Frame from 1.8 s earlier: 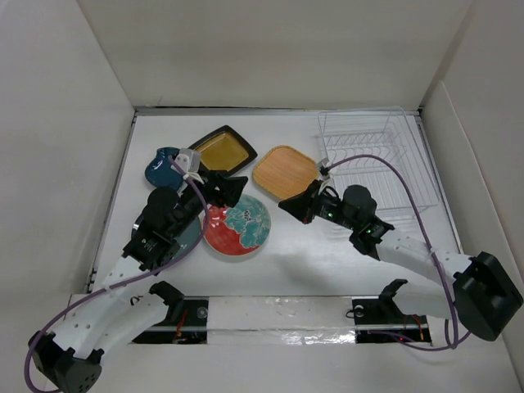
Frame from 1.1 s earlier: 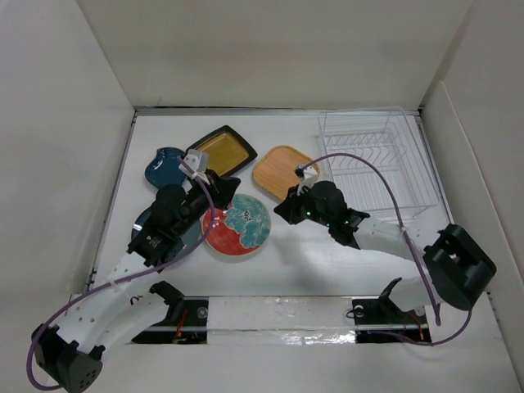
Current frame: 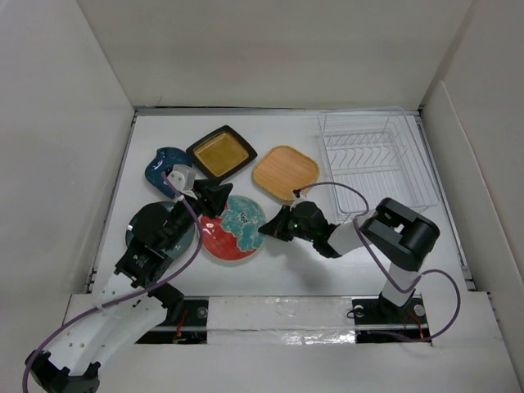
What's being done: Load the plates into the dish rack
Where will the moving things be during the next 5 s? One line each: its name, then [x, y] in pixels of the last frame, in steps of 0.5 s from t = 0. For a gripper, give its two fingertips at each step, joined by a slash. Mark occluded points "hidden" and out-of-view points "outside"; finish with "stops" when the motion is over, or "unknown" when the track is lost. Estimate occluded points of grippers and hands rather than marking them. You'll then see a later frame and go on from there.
red and teal floral plate: [232, 228] [326, 167] [411, 111] [410, 117] [408, 124] [406, 130] [404, 134] stops
round dark teal plate: [161, 233] [161, 233] [161, 234] [161, 234] [161, 234] [161, 234] [161, 234] [161, 234] [161, 234] [160, 236] [184, 240]
robot's left gripper: [221, 179]/[231, 183] [218, 179]/[228, 184] [212, 184]/[223, 191] [212, 187]/[222, 195] [212, 187]/[223, 196] [213, 187]/[223, 196] [213, 187]/[223, 196] [211, 187]/[213, 188] stops
robot's right gripper: [261, 229]/[261, 229] [319, 186]/[319, 186] [428, 120]/[428, 120] [444, 117]/[444, 117] [432, 118]/[432, 118] [424, 121]/[430, 121] [419, 100]/[434, 102] [255, 149]/[255, 149] [196, 228]/[208, 226] [182, 228]/[187, 228] [204, 239]/[205, 239]

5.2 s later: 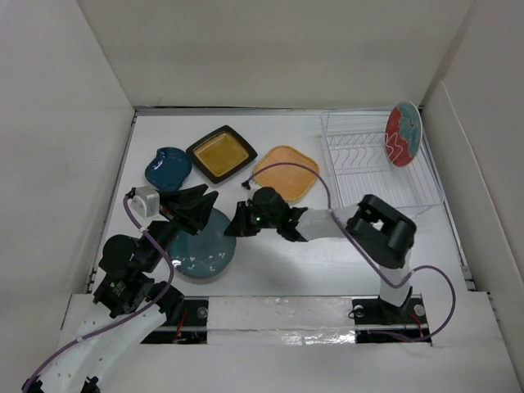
round dark teal plate: [201, 242] [350, 106] [401, 104] [389, 121] [396, 120] [387, 133] stops
robot's right gripper: [225, 230]/[225, 230] [367, 120]/[368, 120] [418, 110]/[419, 110] [408, 119]/[409, 119] [416, 118]/[417, 118] [407, 131]/[407, 131] [403, 119]/[420, 123] [306, 130]/[306, 130] [291, 183]/[301, 190] [293, 192]/[301, 199] [290, 194]/[293, 197]

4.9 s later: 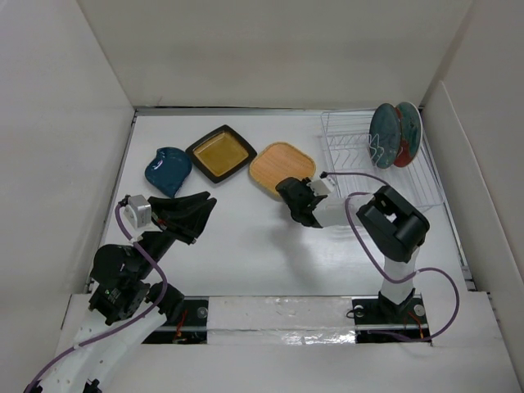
square wooden plate: [282, 170] [271, 190] [292, 180] [346, 139] [380, 117] [385, 120] [375, 134] [372, 140] stops
robot's left gripper: [210, 192]/[216, 197] [210, 192]/[216, 197] [210, 191]/[216, 197] [210, 191]/[216, 197] [210, 191]/[216, 197] [212, 191]/[218, 196] [213, 190]/[219, 195] [213, 188]/[218, 191] [225, 181]/[229, 182] [187, 168]/[202, 160] [151, 188]/[163, 174]
robot's right gripper: [292, 191]/[294, 194] [291, 203]/[294, 205] [301, 183]/[302, 184] [373, 124]/[374, 125] [400, 95]/[402, 96] [398, 98]/[400, 98] [389, 104]/[391, 104] [379, 125]/[387, 126] [375, 132]/[392, 138] [359, 164]/[359, 164] [327, 182]/[330, 181]

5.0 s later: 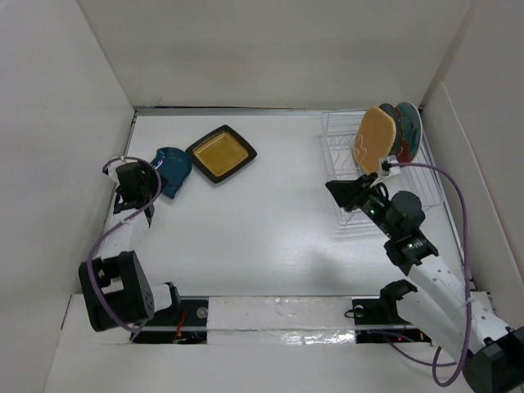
blue leaf-shaped plate: [168, 170] [169, 169] [169, 171] [181, 170] [204, 166] [229, 163] [237, 163] [236, 162] [237, 164] [240, 165] [326, 118]
robot's left gripper: [151, 190]/[163, 177] [153, 192]/[163, 182] [154, 180]/[156, 178] [145, 195]/[147, 193] [179, 176]/[182, 174] [210, 172]/[212, 171] [213, 169]/[214, 168] [211, 168]/[213, 168] [213, 171]/[214, 170] [218, 183]/[225, 178] [228, 176]/[241, 178]
robot's right gripper: [326, 182]/[329, 181] [324, 184]/[327, 183] [324, 183]/[327, 182] [317, 186]/[328, 183] [281, 188]/[297, 184] [250, 184]/[264, 181] [251, 188]/[263, 185] [257, 200]/[271, 190] [240, 176]/[253, 173] [247, 168]/[251, 167] [334, 121]/[339, 121]

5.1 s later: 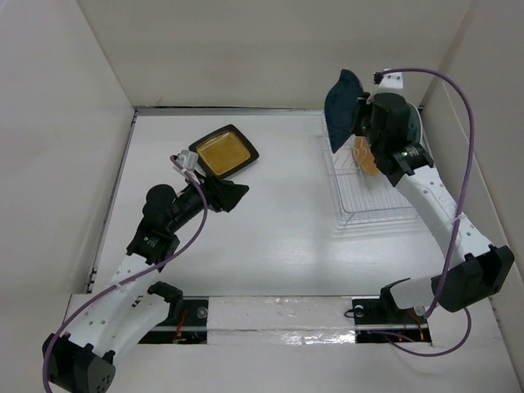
blue leaf-shaped plate: [343, 109] [355, 118] [358, 125] [351, 140] [347, 146] stops
black and amber square plate: [224, 152] [224, 152] [224, 152] [224, 152] [224, 152] [224, 152] [224, 152] [224, 152] [229, 150] [223, 156] [218, 165]
robot's left gripper: [233, 182]/[247, 186] [235, 189]/[250, 196] [234, 190]/[249, 197] [231, 189]/[247, 195] [222, 185]/[240, 186] [196, 171]/[214, 163] [193, 173]/[209, 161] [199, 166]/[210, 156] [208, 156]/[210, 155] [200, 156]/[202, 155] [194, 154]/[196, 153]
robot's right gripper: [353, 112]/[358, 112] [369, 113]/[375, 113] [370, 122]/[375, 121] [357, 135]/[362, 134] [348, 145]/[362, 145] [343, 129]/[369, 133] [351, 131]/[376, 134] [351, 133]/[375, 135] [352, 131]/[376, 135] [357, 131]/[379, 133] [282, 157]/[293, 155]

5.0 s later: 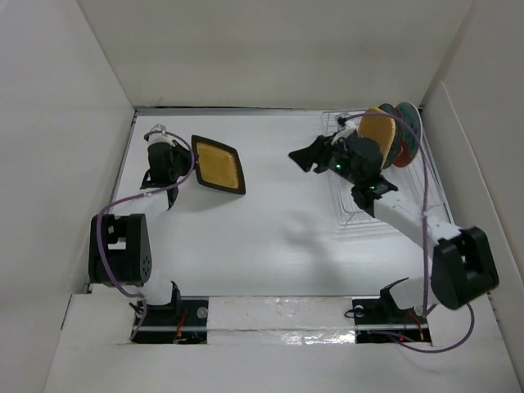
black and amber square plate: [218, 165] [216, 165] [225, 165] [231, 167] [239, 167] [270, 143] [337, 116] [352, 107] [341, 107] [338, 110] [339, 121]
robot's left gripper: [195, 154]/[196, 153] [193, 154]/[194, 153] [199, 153]/[201, 152] [205, 155]/[206, 154] [201, 157]/[206, 154] [194, 161]/[205, 157] [224, 174]/[236, 175] [234, 179]/[246, 182] [238, 181]/[249, 184] stops
robot's right gripper: [289, 154]/[299, 151] [249, 171]/[261, 173] [243, 170]/[253, 173] [241, 170]/[244, 172] [253, 169]/[254, 169] [286, 144]/[288, 144] [351, 124]/[354, 124] [368, 108]/[370, 109] [351, 108]/[354, 108] [352, 108]/[355, 108] [350, 119]/[352, 119]

